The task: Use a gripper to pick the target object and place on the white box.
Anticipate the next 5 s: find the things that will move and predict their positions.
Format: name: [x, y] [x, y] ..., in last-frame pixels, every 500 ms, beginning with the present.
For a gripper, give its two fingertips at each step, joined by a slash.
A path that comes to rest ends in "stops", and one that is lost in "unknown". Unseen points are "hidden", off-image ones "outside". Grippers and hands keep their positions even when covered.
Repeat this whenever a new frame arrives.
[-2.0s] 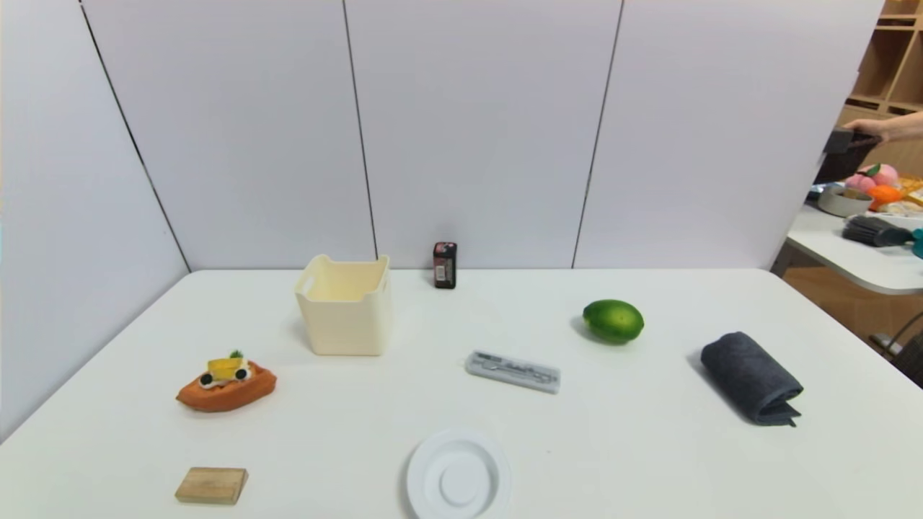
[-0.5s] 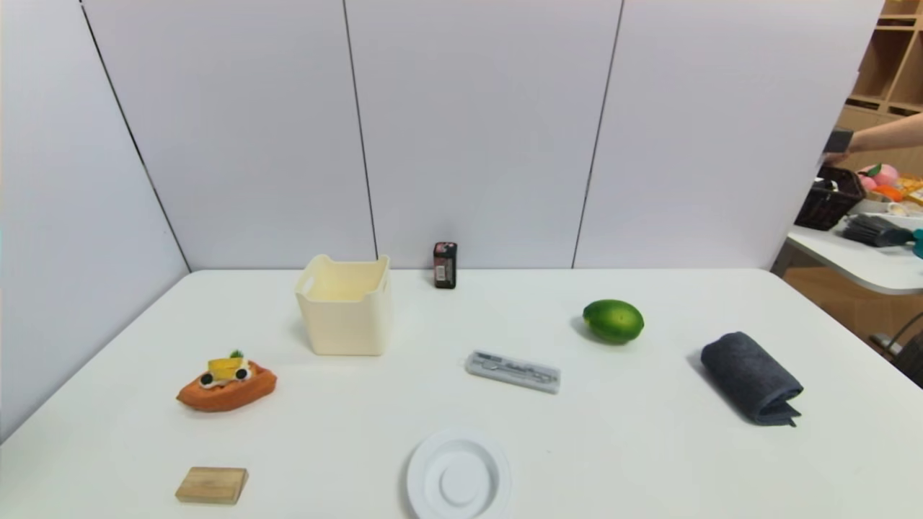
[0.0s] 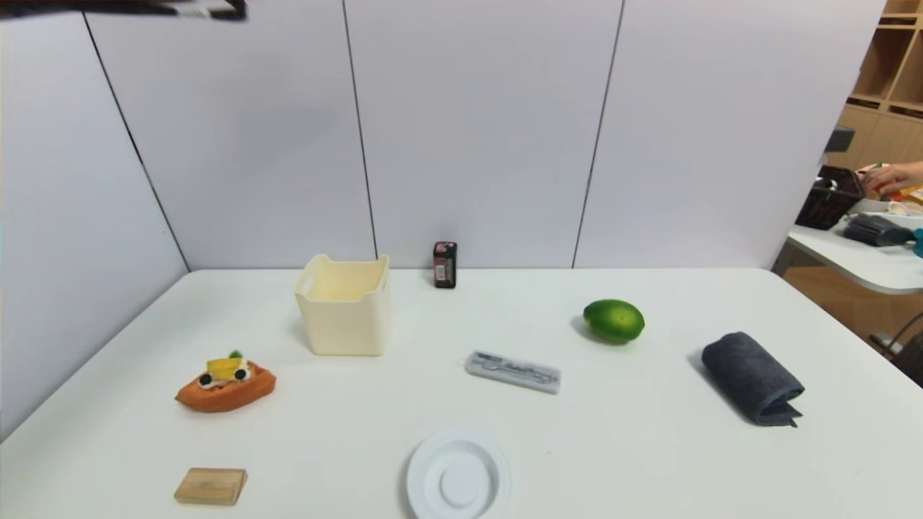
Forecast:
robot's left gripper: outside [384, 163]/[444, 178] [421, 211]/[454, 224] [445, 223]/[446, 223] [444, 235]/[471, 243] [438, 235]/[481, 248] [433, 251]/[483, 262] [429, 261]/[481, 272] stops

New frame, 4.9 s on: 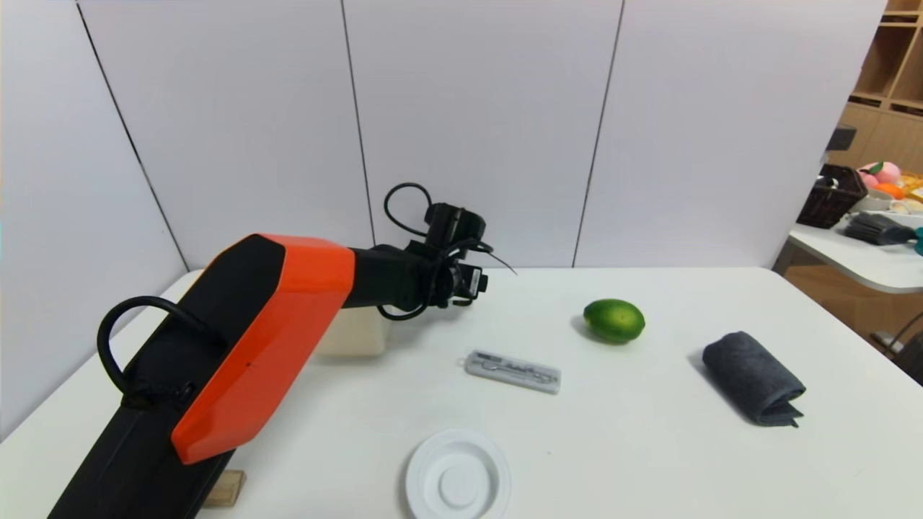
robot's left gripper: [431, 268]/[481, 278] [431, 264]/[480, 272] [433, 266]/[481, 273] [429, 257]/[476, 264] [430, 255]/[477, 261] [431, 255]/[478, 261] [428, 250]/[474, 258] [432, 254]/[470, 260] [442, 256]/[462, 259] stops

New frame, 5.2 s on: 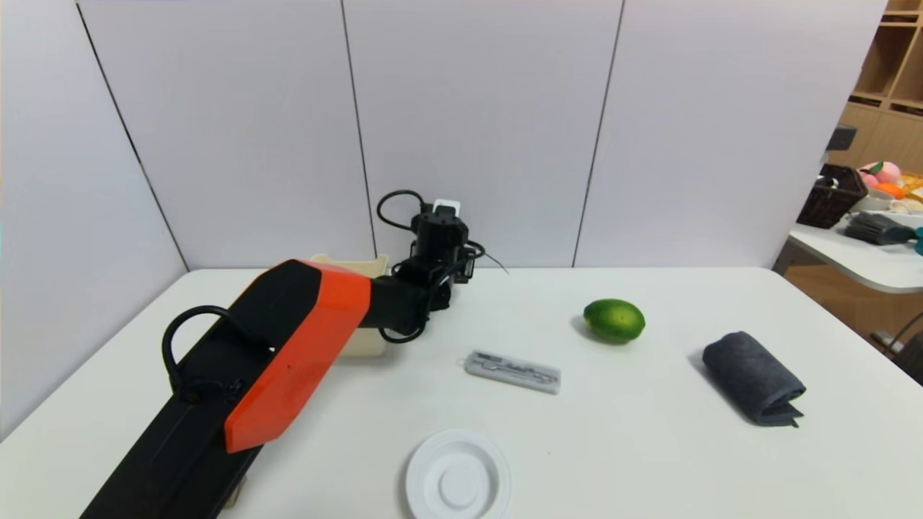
small black carton: hidden hidden [388, 65] [311, 100] [292, 172] [303, 213] [320, 229] [338, 245] hidden hidden [350, 317]
robot's left gripper: [440, 241]/[461, 244] [430, 172]/[454, 173] [385, 68]/[416, 66] [310, 84]/[346, 86] [273, 182]/[308, 188] [316, 220]/[345, 227] [334, 239]/[360, 244] [344, 239]/[369, 244] [350, 256]/[373, 260] [341, 260]/[382, 266] [322, 223]/[375, 231]

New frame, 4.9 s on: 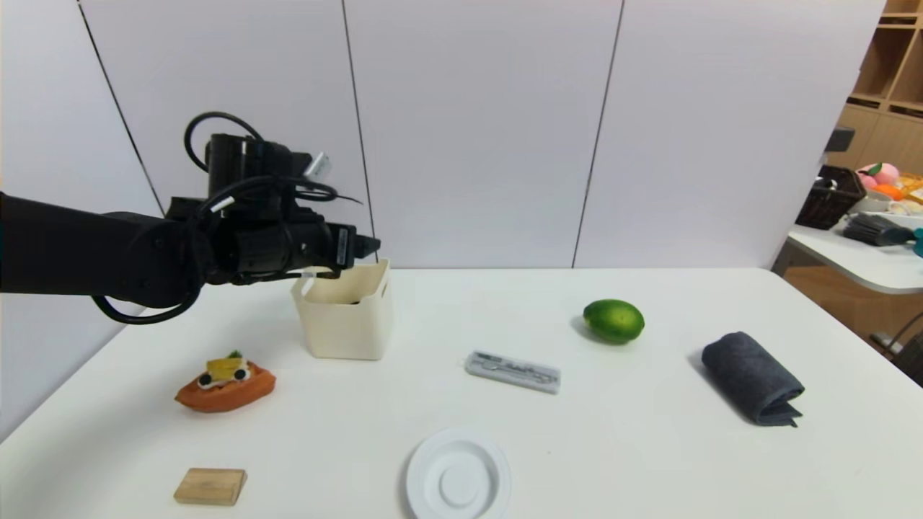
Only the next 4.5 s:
robot's left gripper: [327, 236]/[378, 243] [265, 128]/[333, 136] [179, 113]/[267, 126] [32, 176]/[148, 185] outside/[36, 327] outside/[21, 474] outside outside stops

